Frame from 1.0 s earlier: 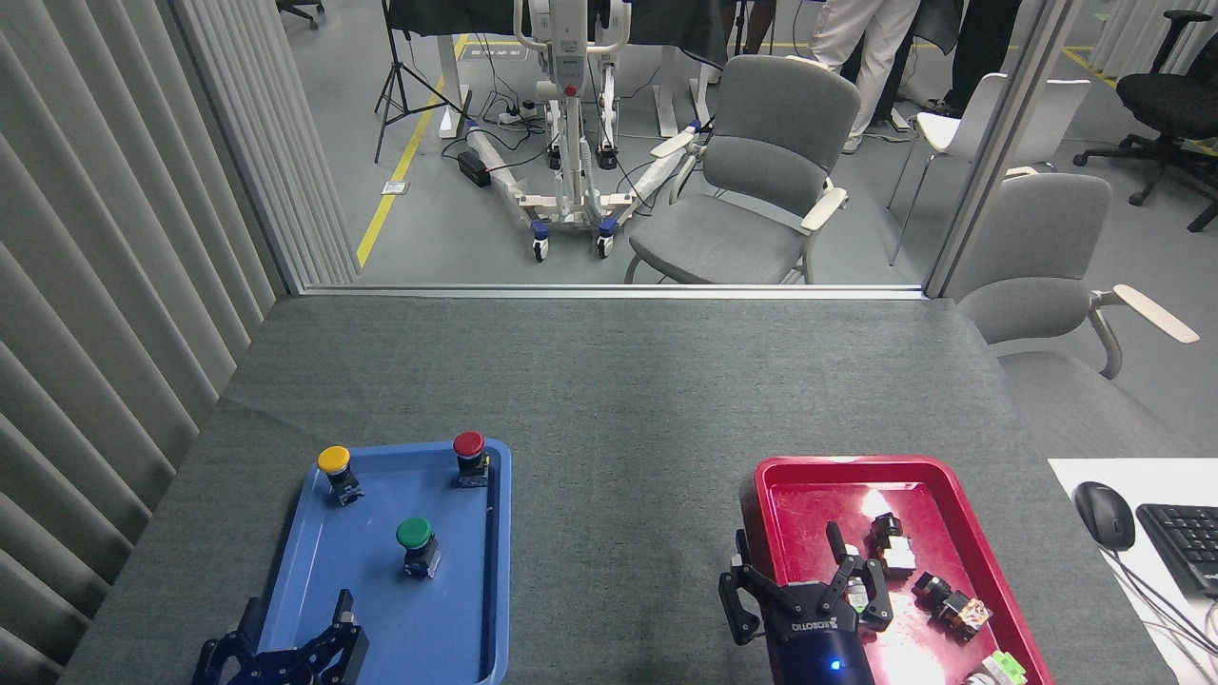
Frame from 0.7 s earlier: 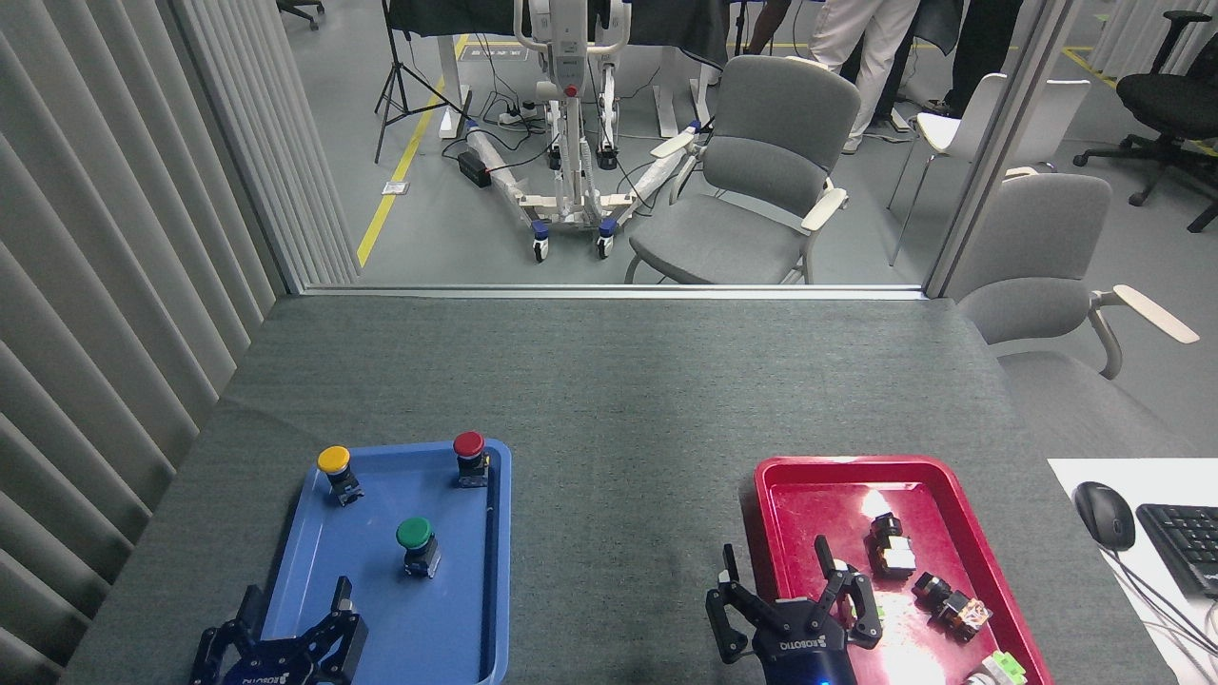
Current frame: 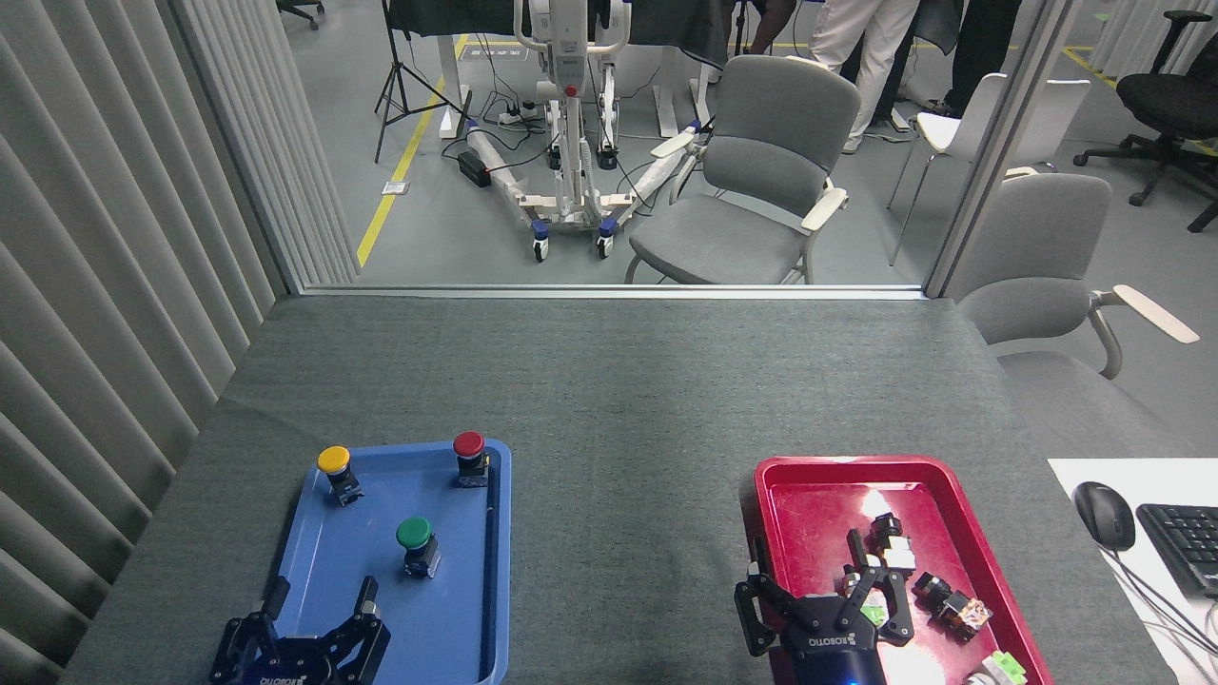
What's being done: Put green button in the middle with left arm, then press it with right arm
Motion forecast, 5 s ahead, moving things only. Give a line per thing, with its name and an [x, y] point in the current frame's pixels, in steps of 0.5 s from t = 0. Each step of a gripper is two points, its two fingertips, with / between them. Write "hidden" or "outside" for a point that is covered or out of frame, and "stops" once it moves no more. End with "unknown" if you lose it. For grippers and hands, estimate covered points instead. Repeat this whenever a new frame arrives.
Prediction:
green push button: [417, 546] [417, 546] [417, 546] [417, 546] [417, 546] [417, 546] [417, 546] [437, 544] [548, 531] [619, 539] [635, 551]
robot's left gripper: [286, 573]/[368, 573] [302, 570]/[382, 572] [314, 583]/[392, 585] [318, 591]/[396, 593] [333, 574]/[407, 577] [379, 547]/[449, 558] [394, 532]/[462, 545] [432, 527]/[432, 527] [537, 478]/[537, 478] [642, 520]/[642, 520] [613, 515]/[672, 555]
robot's right gripper: [847, 531]/[760, 538] [842, 543]/[756, 548] [825, 554]/[741, 558] [831, 549]/[747, 547] [833, 544]/[748, 543] [819, 525]/[734, 526] [808, 521]/[723, 524] [802, 510]/[718, 511] [798, 513]/[714, 515] [802, 519]/[724, 522] [793, 523]/[727, 527]

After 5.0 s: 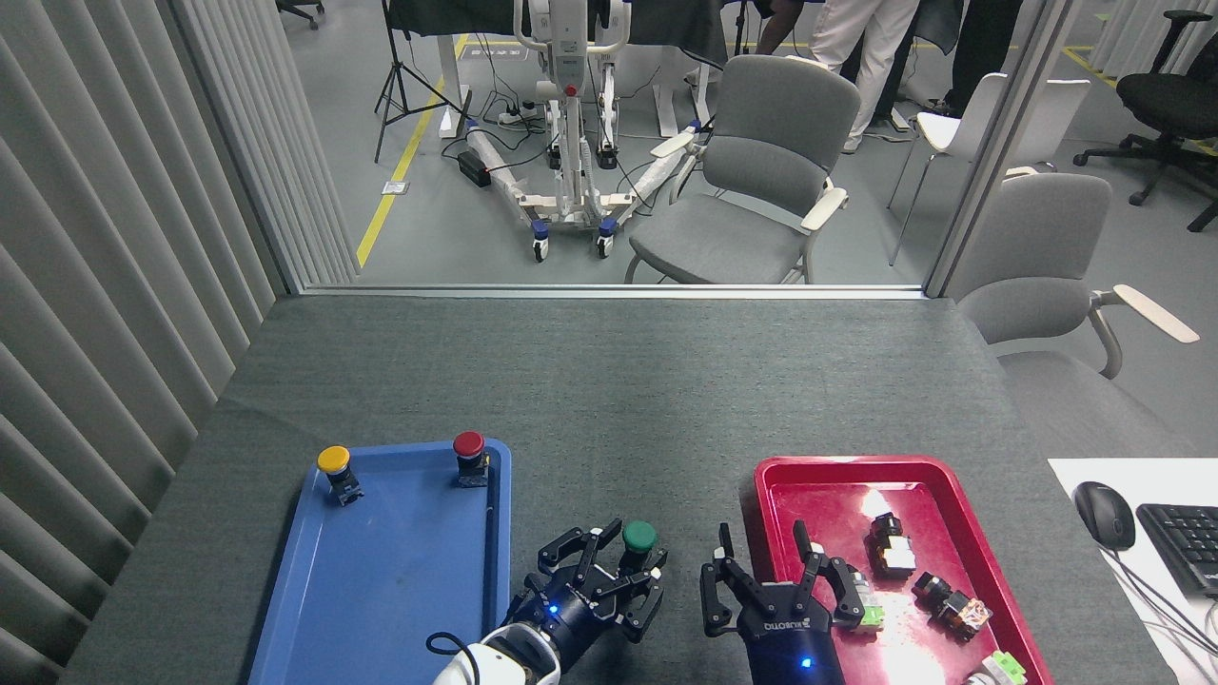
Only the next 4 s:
robot's left gripper: [613, 516]/[672, 555] [555, 505]/[623, 539] [296, 565]/[383, 561] [273, 572]/[361, 564] [250, 573]/[336, 560] [239, 573]/[325, 559] [249, 579]/[333, 566] [251, 566]/[336, 553] [260, 560]/[343, 554]
robot's right gripper: [793, 523]/[727, 526] [717, 505]/[717, 505] [647, 522]/[647, 522] [649, 539]/[649, 539] [645, 540]/[645, 540] [705, 493]/[625, 499] [746, 514]/[664, 514] [822, 543]/[738, 543] [849, 549]/[765, 544]

